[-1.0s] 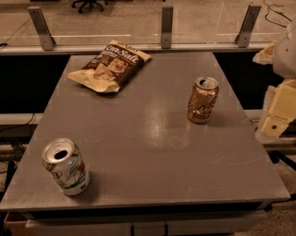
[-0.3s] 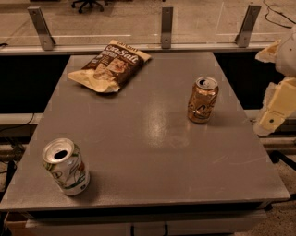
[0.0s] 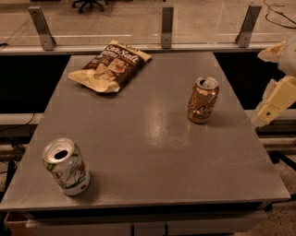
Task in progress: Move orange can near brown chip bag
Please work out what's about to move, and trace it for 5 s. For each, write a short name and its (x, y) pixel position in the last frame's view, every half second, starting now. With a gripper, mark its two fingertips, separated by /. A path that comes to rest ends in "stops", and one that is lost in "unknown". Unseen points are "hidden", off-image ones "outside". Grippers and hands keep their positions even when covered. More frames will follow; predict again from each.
orange can: (203, 100) (203, 100) (203, 100) (203, 100) (203, 100) (203, 97) (203, 89) (203, 79) (203, 69) (184, 66) (165, 64)
robot gripper: (254, 123)/(259, 55) (241, 118)/(248, 61) (222, 118)/(231, 69) (205, 115)/(214, 76) (193, 107)/(203, 84) (194, 101)/(203, 81) (194, 92)/(203, 73) (193, 83)/(203, 63) (193, 73)/(203, 53) (174, 69)/(184, 51) (156, 66)/(164, 50)

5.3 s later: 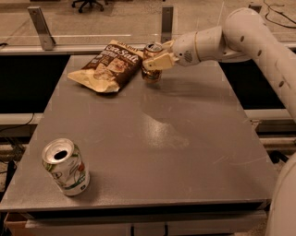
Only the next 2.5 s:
orange can: (152, 62) (147, 62) (143, 62) (142, 64) stops
robot gripper: (143, 64)/(151, 49) (137, 62)/(145, 49) (133, 61)/(141, 49) (130, 69)/(139, 48) (130, 74)/(147, 44) (151, 69)/(172, 34)

